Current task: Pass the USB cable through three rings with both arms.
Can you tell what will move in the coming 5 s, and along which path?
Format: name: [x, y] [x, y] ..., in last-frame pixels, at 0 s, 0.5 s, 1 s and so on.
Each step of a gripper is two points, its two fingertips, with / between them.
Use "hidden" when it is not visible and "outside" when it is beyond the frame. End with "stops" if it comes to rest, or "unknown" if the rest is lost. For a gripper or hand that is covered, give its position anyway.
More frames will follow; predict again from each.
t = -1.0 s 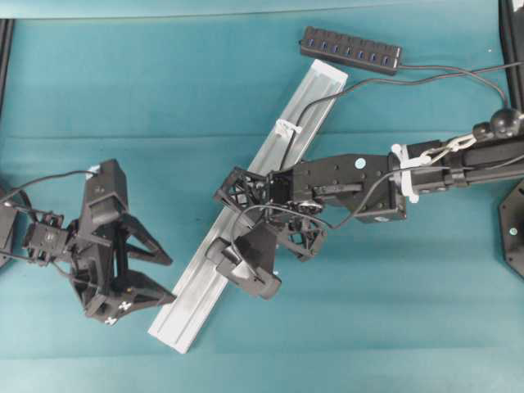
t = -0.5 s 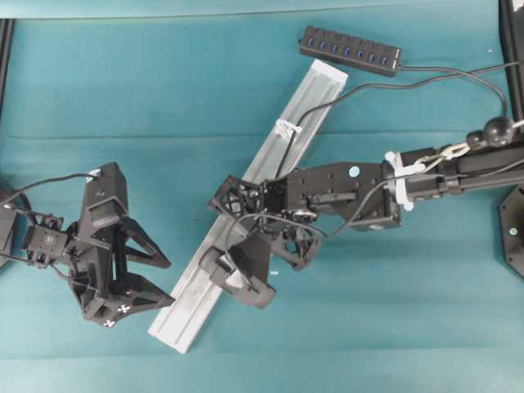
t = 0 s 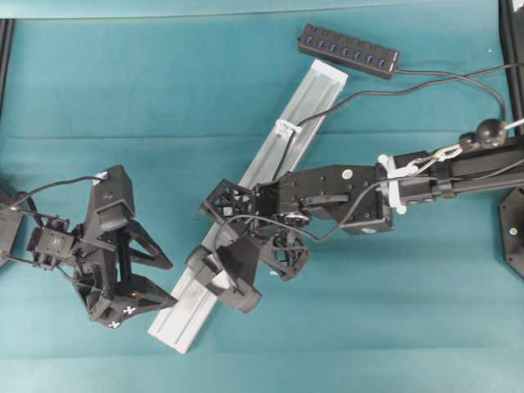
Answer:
black USB cable: [346, 100] [341, 104] [341, 104] [341, 104] [341, 104] [341, 104] [341, 104] [341, 104] [335, 106] [329, 107] [323, 109]
robot's left gripper: [172, 262]/[178, 305] [193, 258]/[200, 300] [208, 251]/[218, 289] [211, 252]/[220, 286] [215, 264]/[222, 294] [215, 277]/[216, 282] [214, 277]/[215, 282] [213, 277]/[215, 282] [209, 276]/[210, 281] [190, 285]/[191, 290] [183, 292]/[184, 296]
robot's right gripper: [235, 252]/[228, 246] [234, 258]/[227, 253] [234, 259]/[228, 253] [234, 259]/[228, 253] [234, 259]/[228, 253] [234, 259]/[227, 253] [238, 259]/[232, 254] [257, 267]/[217, 234] [256, 266]/[216, 233] [255, 252]/[219, 213] [255, 251]/[219, 211]

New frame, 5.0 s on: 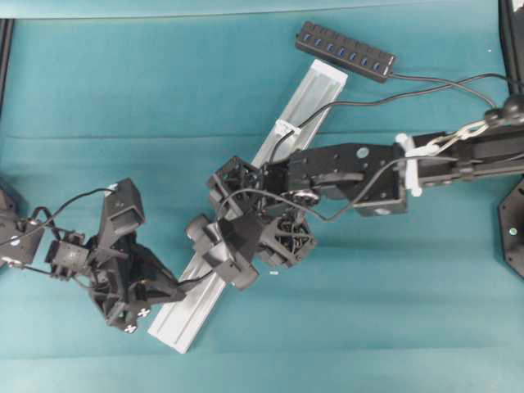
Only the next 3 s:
black USB cable: [323, 109] [313, 113] [313, 113] [313, 113] [312, 114] [310, 118] [309, 118]
robot's left gripper: [182, 293]/[183, 297] [165, 307]/[166, 311] [163, 306]/[163, 311] [168, 290]/[173, 322] [168, 282]/[174, 322] [154, 265]/[151, 312] [145, 248]/[137, 296]
robot's right gripper: [255, 250]/[219, 209] [268, 236]/[234, 190] [269, 239]/[236, 193] [272, 242]/[238, 196] [277, 242]/[244, 196] [276, 213]/[247, 158] [275, 211]/[246, 156]

